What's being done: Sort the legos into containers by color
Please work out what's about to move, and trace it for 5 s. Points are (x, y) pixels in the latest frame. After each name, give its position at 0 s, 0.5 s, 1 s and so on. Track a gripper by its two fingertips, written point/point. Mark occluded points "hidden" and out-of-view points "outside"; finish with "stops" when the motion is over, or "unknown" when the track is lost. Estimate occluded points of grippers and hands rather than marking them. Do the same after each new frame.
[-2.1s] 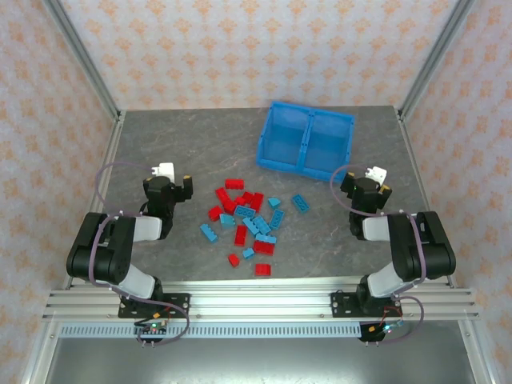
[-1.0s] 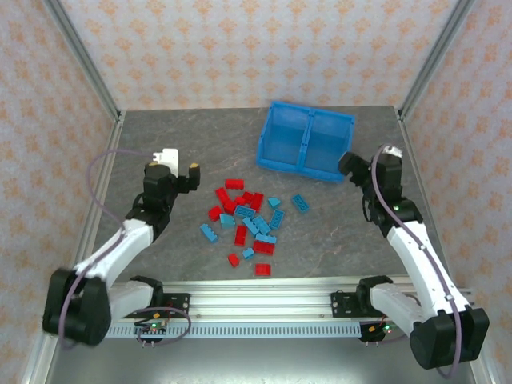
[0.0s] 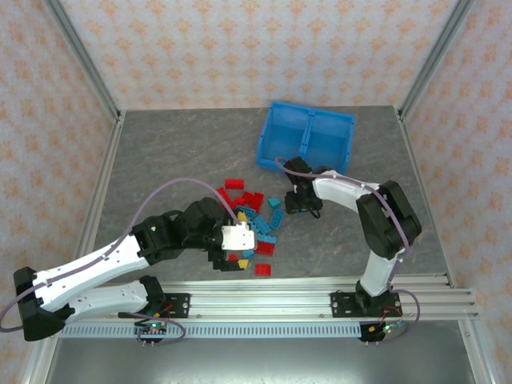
long blue brick: (276, 219) (276, 219) (276, 219) (276, 219) (276, 219) (276, 219) hidden hidden hidden (314, 152) (314, 152)
robot's left gripper: (246, 223)/(247, 259) (245, 222)/(246, 258) (240, 219)/(243, 255) (239, 213)/(244, 249) (235, 214)/(239, 249) (236, 215)/(238, 250) (236, 215)/(238, 250) (232, 207)/(239, 242) (228, 201)/(238, 235) (226, 198)/(240, 230) (207, 163)/(237, 170)
robot's right gripper: (293, 208)/(308, 206) (300, 186)/(308, 186) (323, 140)/(330, 143) (318, 144)/(330, 150) (279, 193)/(301, 199) (272, 215)/(289, 219) (278, 216)/(287, 219) (315, 148)/(324, 152) (315, 132)/(324, 136) (318, 136)/(332, 143) (290, 202)/(311, 205)

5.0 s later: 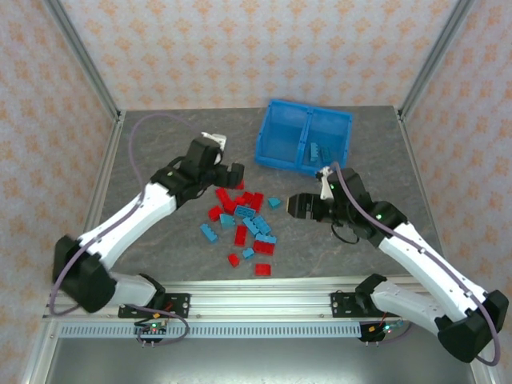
small blue sloped brick: (274, 202) (274, 202) (274, 202) (274, 202) (310, 226) (324, 236) stops
long red brick: (234, 184) (234, 184) (234, 185) (234, 185) (233, 188) (233, 189) (233, 189) (234, 189) (249, 166) (265, 149) (277, 149)
long red brick: (257, 201) (257, 201) (257, 201) (257, 201) (273, 206) (279, 209) stops
robot's left gripper: (207, 163)/(237, 169) (219, 179)/(245, 177) (224, 181)/(242, 180) (225, 179)/(241, 178) (254, 130)/(275, 130) (221, 179)/(243, 176) (225, 189)/(242, 184) (229, 189)/(242, 186) (237, 179)/(245, 177) (266, 114)/(275, 113) (272, 128)/(286, 129)
robot's right gripper: (290, 204)/(311, 206) (296, 216)/(318, 218) (296, 218)/(319, 220) (297, 213)/(321, 216) (299, 210)/(323, 214) (300, 211)/(324, 216) (302, 211)/(327, 216) (301, 211)/(326, 216) (303, 209)/(327, 215) (305, 204)/(330, 210) (306, 203)/(331, 210)

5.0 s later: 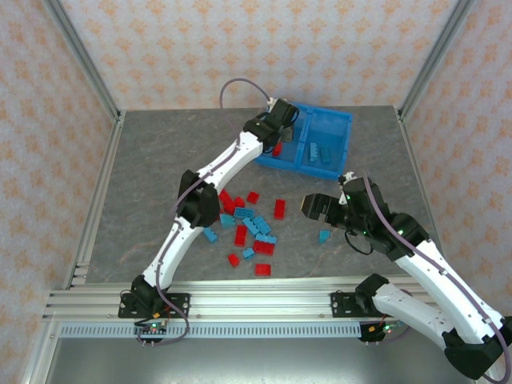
long red brick: (279, 209) (279, 209) (272, 215) hidden hidden hidden (271, 150) stops
robot's left gripper: (272, 128)/(286, 129) (265, 173)/(281, 173) (268, 207)/(284, 209) (273, 207)/(282, 208) (276, 130)/(286, 130) (269, 130)/(281, 131) (271, 134)/(288, 136) (265, 203)/(277, 234) (257, 228)/(257, 264) (247, 212)/(253, 248) (244, 208)/(251, 243)
robot's right gripper: (306, 203)/(331, 210) (313, 205)/(337, 213) (317, 212)/(342, 220) (318, 212)/(342, 221) (318, 212)/(342, 221) (318, 211)/(343, 219) (318, 216)/(343, 225) (313, 233)/(335, 240) (321, 233)/(329, 235) (317, 180)/(325, 183) (324, 133)/(331, 136)

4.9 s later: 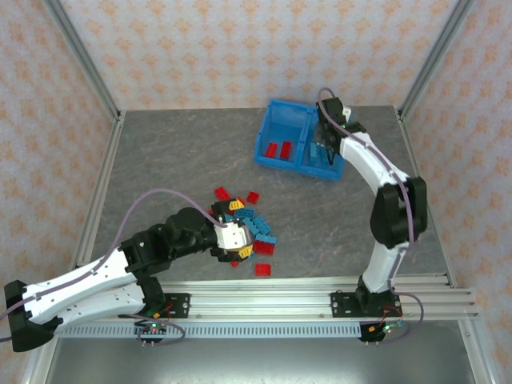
long blue brick: (262, 225) (262, 225) (262, 225) (262, 225) (265, 224) (273, 223) (281, 222) (282, 221) hidden (322, 138) (322, 138)
long red brick: hidden hidden hidden (241, 235) (238, 237) (230, 243) (222, 248) stops
robot's left gripper: (244, 208)/(251, 243) (243, 207)/(251, 242) (240, 213)/(243, 247) (223, 201)/(230, 234) (225, 201)/(231, 234) (226, 201)/(232, 234) (232, 209)/(235, 243) (233, 211)/(235, 246) (232, 210)/(235, 245) (231, 209)/(235, 243) (230, 200)/(238, 234)
robot's right gripper: (323, 135)/(331, 138) (324, 119)/(336, 123) (296, 169)/(311, 172) (257, 224)/(272, 221) (257, 219)/(269, 217) (279, 211)/(296, 210) (278, 220)/(292, 220) (281, 219)/(290, 219) (304, 173)/(314, 175) (325, 127)/(334, 130) (321, 128)/(338, 133)

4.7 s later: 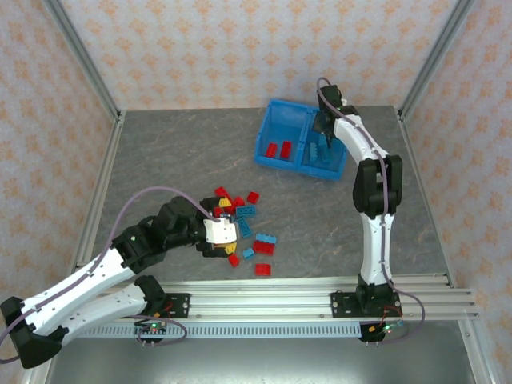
small red brick: (253, 198) hidden hidden (253, 198) hidden hidden hidden hidden (285, 134) stops
robot's left gripper: (231, 206)/(235, 241) (230, 196)/(241, 228) (240, 178)/(264, 191) (247, 186)/(264, 192) (248, 195)/(261, 200) (255, 185)/(263, 188) (275, 111)/(283, 112) (273, 121)/(286, 125) (222, 154)/(239, 155) (200, 224)/(217, 221) (200, 234)/(213, 230)
robot's right gripper: (321, 126)/(334, 130) (310, 148)/(331, 154) (302, 227)/(321, 232) (299, 225)/(319, 231) (299, 223)/(320, 229) (301, 221)/(321, 227) (303, 215)/(324, 222) stops

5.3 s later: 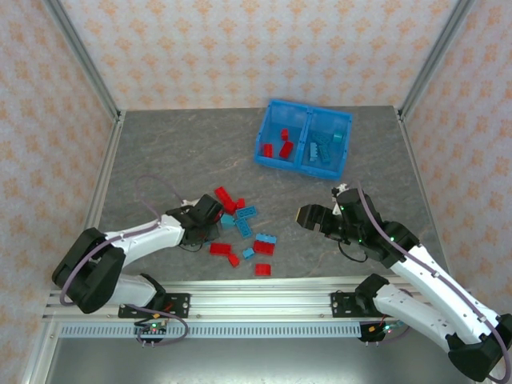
robot's left gripper: (203, 234)/(209, 232) (261, 173)/(268, 173) (320, 149)/(326, 151) (316, 138)/(327, 142) (258, 145)/(277, 158) (219, 242)/(216, 279) (216, 248)/(213, 282) (218, 248)/(214, 282) (218, 247)/(216, 280) (215, 235)/(218, 269) (211, 233)/(217, 266)
robot's right gripper: (300, 215)/(321, 223) (298, 210)/(316, 218) (327, 213)/(348, 223) (329, 218)/(351, 227) (300, 228)/(321, 234) (262, 246)/(288, 252) (249, 239)/(272, 243) (249, 248)/(272, 250) (255, 246)/(272, 248) (272, 191)/(289, 194) (279, 131)/(294, 135)

